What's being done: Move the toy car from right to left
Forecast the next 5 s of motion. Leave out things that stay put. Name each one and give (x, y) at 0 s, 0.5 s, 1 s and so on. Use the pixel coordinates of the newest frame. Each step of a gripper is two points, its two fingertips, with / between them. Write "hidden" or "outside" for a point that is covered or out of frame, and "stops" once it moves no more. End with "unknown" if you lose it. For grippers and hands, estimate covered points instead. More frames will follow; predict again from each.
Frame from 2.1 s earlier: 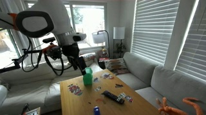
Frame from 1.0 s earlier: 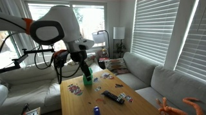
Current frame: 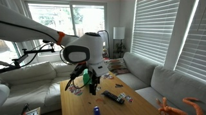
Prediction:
gripper: (94, 94)/(98, 84) (94, 95)/(99, 84) (95, 99)/(105, 89) (92, 103)/(105, 95) (89, 110)/(103, 103) (90, 114)/(102, 108) (96, 114)/(101, 112) outside/(103, 113) outside outside outside

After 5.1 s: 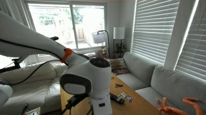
blue toy car: hidden hidden hidden hidden (97, 100) (97, 98) (96, 97) (99, 101) (104, 109) (109, 114) hidden
gripper: outside outside outside/(99, 114) (96, 110)/(100, 107) (96, 103)/(100, 101) (94, 99)/(99, 97) (94, 97)/(98, 95) (97, 100)/(101, 98) (101, 112)/(105, 108) outside/(112, 113) outside

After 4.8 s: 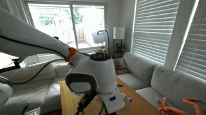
blue toy car: hidden hidden (108, 110) (103, 104) (101, 97) (102, 97) (103, 97) (104, 97) (107, 111) (106, 112) (103, 110)
gripper: outside/(114, 114) outside (107, 113)/(110, 108) (101, 106)/(104, 103) (100, 99)/(103, 96) (98, 96)/(101, 93) (98, 95)/(102, 92) (102, 99)/(105, 96) (105, 114)/(108, 109) outside/(108, 114) outside/(106, 110)

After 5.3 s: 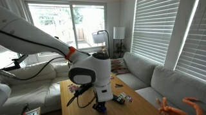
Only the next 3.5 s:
blue toy car: (102, 109) (99, 103) (97, 100) (94, 98) stops
gripper: (100, 112)/(103, 107) (97, 105)/(100, 102) (95, 102)/(99, 99) (92, 100)/(96, 97) (89, 101)/(97, 94) (89, 97)/(98, 89) (84, 93)/(91, 84) (82, 86)/(85, 78)

